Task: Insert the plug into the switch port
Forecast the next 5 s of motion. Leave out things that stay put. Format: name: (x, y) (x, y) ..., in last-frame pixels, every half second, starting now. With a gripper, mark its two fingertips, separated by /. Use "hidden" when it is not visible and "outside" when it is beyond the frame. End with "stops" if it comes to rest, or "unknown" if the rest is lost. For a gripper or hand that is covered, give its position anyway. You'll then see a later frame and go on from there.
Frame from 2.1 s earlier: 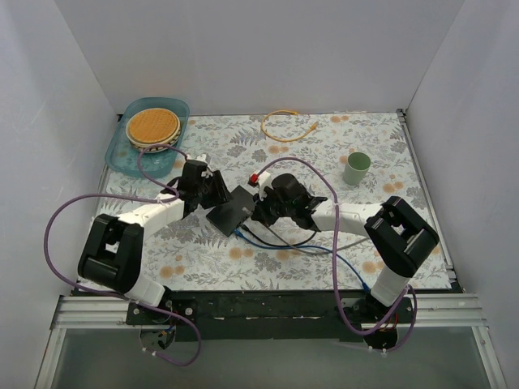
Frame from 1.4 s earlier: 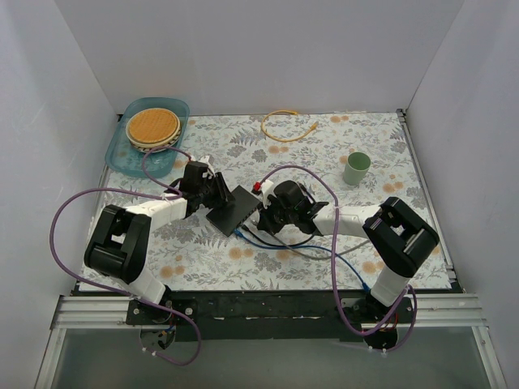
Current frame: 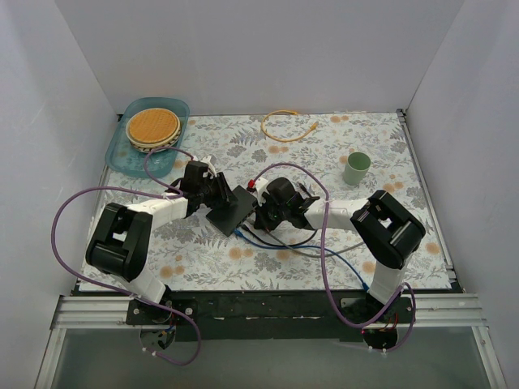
robot's left gripper: (230, 201)/(236, 199) (231, 201)/(237, 199) (222, 194)/(235, 190) (219, 192)/(230, 188) (224, 197)/(233, 195) (226, 197)/(234, 195) (230, 196)/(238, 195) (230, 198)/(238, 197) (232, 198)/(240, 197) (224, 199)/(241, 193) (212, 202)/(232, 190)
robot's right gripper: (256, 225)/(256, 225) (256, 224)/(256, 224) (255, 222)/(255, 222) (254, 220)/(254, 220) (254, 220)/(254, 220) (253, 220)/(253, 220) (254, 220)/(254, 220) (254, 220)/(254, 220) (255, 220)/(255, 220) (255, 218)/(256, 217) (256, 220)/(267, 210)

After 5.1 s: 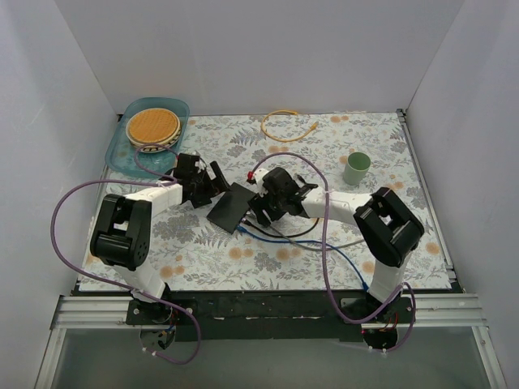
yellow network cable: (285, 126) (285, 126) (285, 126) (285, 127) (285, 130) (285, 135) (285, 173) (282, 193) (281, 196) (283, 194) (282, 191)
robot's left gripper: (209, 201)/(230, 189) (202, 204)/(225, 193) (204, 209)/(226, 198) (205, 212)/(227, 201) (206, 208)/(228, 198) (206, 205)/(228, 194) (209, 203)/(231, 192) (211, 205)/(232, 195) (220, 181)/(240, 173) (252, 179)/(267, 179) (259, 185)/(260, 185)
robot's right gripper: (260, 220)/(274, 208) (272, 145)/(293, 137) (275, 141)/(293, 133) (273, 140)/(284, 133) (272, 142)/(272, 142) (272, 146)/(272, 146) (278, 187)/(278, 187) (267, 211)/(274, 203) (278, 192)/(290, 186) (299, 178)/(312, 175) (291, 178)/(304, 178)

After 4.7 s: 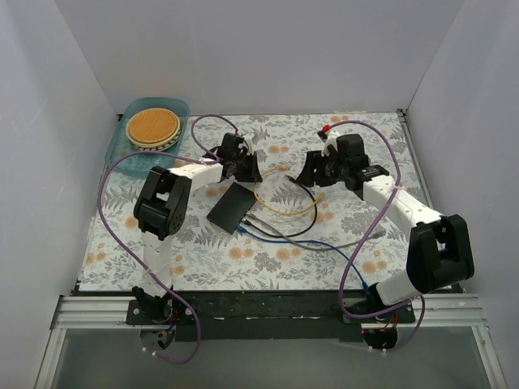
yellow network cable: (285, 193) (281, 190) (289, 194) (289, 193) (291, 184) (298, 175) (295, 193) (295, 201) (295, 201) (295, 199) hidden
robot's left gripper: (260, 180)/(262, 180) (257, 179)/(258, 178) (265, 181)/(266, 180) (264, 178)/(266, 177) (263, 181)/(271, 179) (234, 167)/(258, 160) (250, 164)/(264, 164) (260, 168)/(267, 168) (265, 172)/(268, 172) (264, 171)/(265, 170) (258, 169)/(260, 168)
robot's right gripper: (297, 180)/(310, 178) (284, 170)/(294, 170) (269, 165)/(275, 168) (267, 163)/(271, 166) (262, 155)/(262, 155) (266, 160)/(266, 160) (262, 187)/(262, 187) (264, 192)/(264, 192) (264, 192)/(264, 192) (261, 187)/(270, 178) (264, 180)/(268, 177)

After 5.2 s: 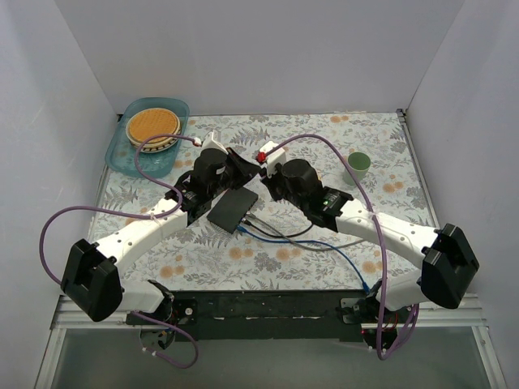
yellow network cable: hidden hidden (288, 188) (281, 192) (270, 190) (262, 186) (258, 185) (254, 183) (253, 182) (269, 177) (314, 162)
robot's left gripper: (258, 168)/(260, 167) (241, 171)/(263, 160) (236, 163)/(260, 169) (259, 175)/(272, 187) (273, 182)/(274, 184) (260, 157)/(262, 156) (253, 162)/(255, 160) (254, 161)/(256, 159) (254, 160)/(256, 157) (248, 165)/(261, 152) (220, 159)/(241, 142)
robot's right gripper: (264, 179)/(267, 176) (266, 175)/(266, 175) (269, 188)/(269, 188) (269, 196)/(269, 196) (270, 195)/(270, 195) (272, 180)/(284, 161) (266, 176)/(277, 163) (261, 173)/(271, 162) (260, 170)/(263, 167) (266, 165)/(266, 165) (319, 138)/(319, 138)

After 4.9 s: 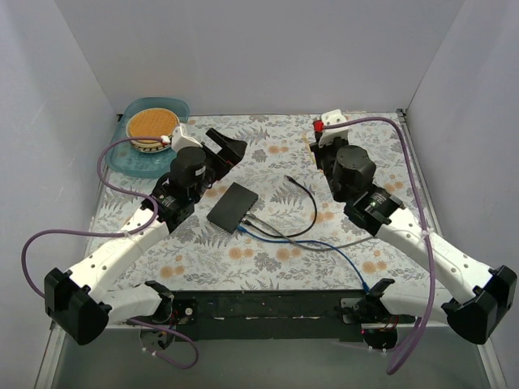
yellow network cable: (316, 158) (297, 194) (294, 201) (292, 207) stops
robot's left gripper: (224, 159)/(244, 141) (219, 177)/(243, 164) (218, 195)/(238, 186) (222, 195)/(241, 187) (222, 195)/(240, 188) (223, 198)/(241, 190) (223, 198)/(241, 191) (224, 197)/(241, 190) (226, 196)/(240, 191) stops
robot's right gripper: (321, 135)/(321, 135) (284, 206)/(284, 206) (270, 220)/(270, 220) (265, 213)/(265, 213) (265, 213)/(265, 213) (265, 215)/(265, 215) (263, 215)/(263, 215) (261, 214)/(261, 214) stops

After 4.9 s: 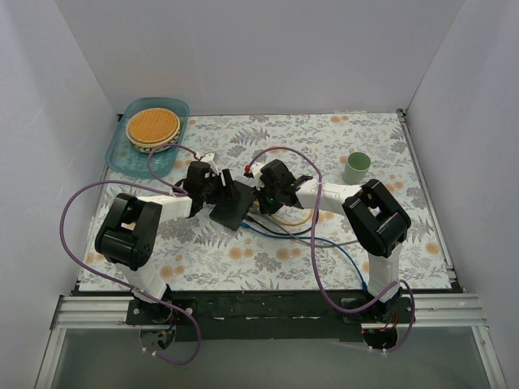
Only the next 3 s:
robot's left gripper: (228, 196)/(242, 194) (229, 196)/(243, 194) (231, 197)/(246, 197) (234, 195)/(249, 197) (232, 199)/(249, 199) (223, 206)/(245, 197) (220, 181)/(244, 171)
robot's right gripper: (261, 211)/(261, 211) (260, 211)/(260, 211) (262, 213)/(262, 213) (264, 215)/(264, 215) (263, 218)/(265, 215) (256, 212)/(268, 198) (261, 197)/(278, 179)

